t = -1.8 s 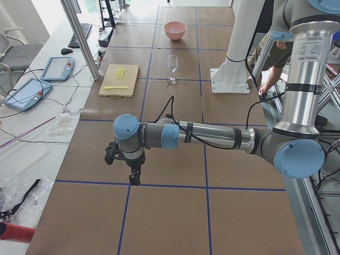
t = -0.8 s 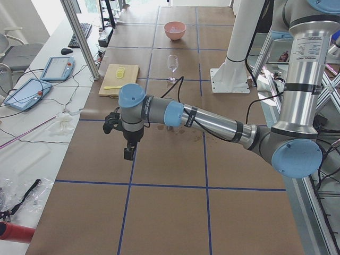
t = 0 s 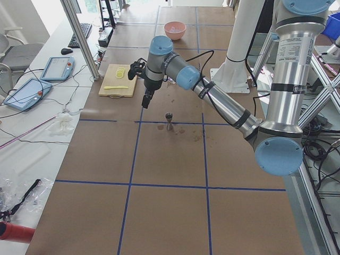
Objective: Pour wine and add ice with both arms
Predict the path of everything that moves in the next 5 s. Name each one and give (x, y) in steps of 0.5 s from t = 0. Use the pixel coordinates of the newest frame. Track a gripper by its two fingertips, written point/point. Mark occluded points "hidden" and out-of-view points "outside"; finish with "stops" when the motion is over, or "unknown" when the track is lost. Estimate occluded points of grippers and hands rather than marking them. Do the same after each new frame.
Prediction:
robot's left gripper: (147, 106)/(153, 93) (165, 108)/(168, 95) (176, 114)/(177, 101) (180, 115)/(179, 102) (178, 117)/(178, 105) (176, 123)/(176, 111) (174, 123)/(174, 112) (172, 125)/(172, 115) (171, 127)/(171, 117) (169, 128)/(169, 118) (167, 127)/(167, 118)

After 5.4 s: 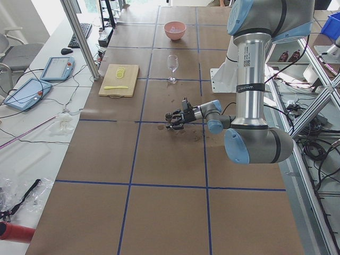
steel jigger: (169, 121) (167, 116) (165, 112) (164, 107) (160, 95) (157, 83) (159, 74) (161, 65) (164, 58) (166, 58) (169, 58)
robot's left gripper: (166, 127)/(166, 120) (166, 126)/(165, 120) (164, 121)/(164, 119) (161, 112)/(161, 109) (155, 97)/(156, 95) (152, 86)/(153, 84) (151, 74)/(152, 72) (155, 65)/(156, 63) (161, 61)/(162, 59) (164, 62)/(165, 61) (166, 60)/(167, 60)
robot's right gripper: (168, 4)/(168, 1) (168, 4)/(168, 1) (168, 4)/(168, 1) (168, 4)/(168, 1) (168, 4)/(168, 0) (168, 4)/(169, 0) (168, 6)/(169, 2) (168, 12)/(169, 8) (169, 18)/(170, 14) (169, 20)/(170, 16) (169, 21)/(171, 17)

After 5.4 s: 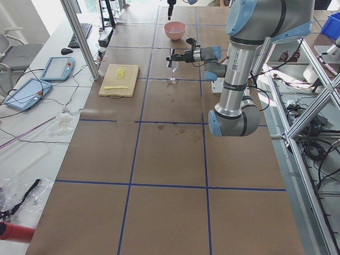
steel jigger: (171, 58) (170, 57) (170, 57) (170, 56) (169, 56) (169, 55) (168, 55) (168, 55) (165, 59) (163, 64) (162, 67)
robot's left gripper: (166, 60)/(168, 60) (166, 59)/(167, 60) (166, 58)/(167, 60) (165, 57)/(166, 59) (165, 57)/(165, 59) (165, 57)/(165, 59) (163, 55)/(164, 58) (162, 54)/(163, 57) (160, 57)/(161, 60) (158, 64)/(159, 66) (158, 66)/(158, 69)
robot's right gripper: (169, 21)/(171, 17) (169, 21)/(171, 17) (169, 21)/(171, 17) (169, 21)/(171, 17) (169, 21)/(171, 17) (169, 21)/(171, 17) (169, 23)/(171, 18) (170, 25)/(172, 20) (171, 27)/(172, 22) (172, 29)/(173, 24) (172, 30)/(173, 26)

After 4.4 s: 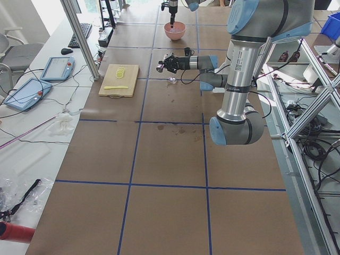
steel jigger: (164, 63) (163, 67) (161, 70) (161, 71) (161, 72) (160, 75) (160, 78) (161, 87) (162, 92) (162, 95) (163, 99)
robot's left gripper: (159, 63)/(159, 65) (158, 66)/(158, 69) (157, 69)/(157, 71) (156, 71)/(157, 73) (156, 71)/(156, 74) (155, 71)/(156, 74) (156, 76)/(156, 79) (156, 89)/(157, 91) (156, 93)/(157, 94) (157, 96)/(158, 96) (157, 104)/(159, 104)
robot's right gripper: (172, 29)/(173, 23) (172, 30)/(173, 25) (172, 30)/(173, 27) (173, 31)/(174, 28) (173, 31)/(174, 29) (173, 30)/(173, 29) (172, 26)/(172, 25) (171, 22)/(171, 21) (170, 21)/(171, 20) stops

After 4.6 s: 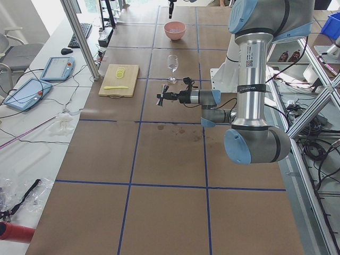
steel jigger: (163, 95) (163, 100) (163, 105) (162, 110) (162, 114) (162, 118) (163, 118) (164, 118) stops
robot's left gripper: (157, 97)/(158, 97) (158, 105)/(159, 104) (158, 108)/(159, 106) (158, 117)/(159, 114) (158, 121)/(159, 118) (158, 121)/(159, 118) (159, 119)/(160, 117) (161, 120)/(162, 117) (161, 120)/(162, 117) (161, 121)/(163, 115) (163, 123)/(166, 112)
robot's right gripper: (170, 20)/(170, 19) (170, 19)/(170, 18) (170, 19)/(170, 18) (170, 19)/(170, 18) (170, 18)/(170, 17) (166, 15)/(167, 14) (165, 14)/(165, 14) (165, 16)/(165, 16) (165, 17)/(165, 17) (166, 18)/(166, 18) (167, 21)/(167, 21)

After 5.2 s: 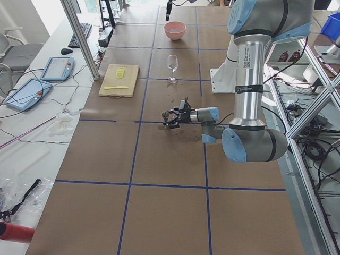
robot's left gripper: (163, 124)/(167, 114) (167, 126)/(171, 115) (173, 123)/(178, 113) (182, 124)/(186, 113) (184, 117)/(188, 105) (180, 110)/(183, 97) (175, 109)/(179, 96) (172, 108)/(176, 95) (165, 107)/(170, 95) (143, 99)/(151, 89) (133, 110)/(140, 97)
robot's right gripper: (167, 22)/(167, 22) (167, 23)/(167, 23) (166, 25)/(166, 25) (165, 34)/(165, 34) (166, 46)/(166, 46) (170, 52)/(169, 52) (172, 54)/(172, 53) (174, 56)/(173, 55) (174, 55)/(173, 52) (171, 48)/(171, 44) (162, 35)/(162, 31)

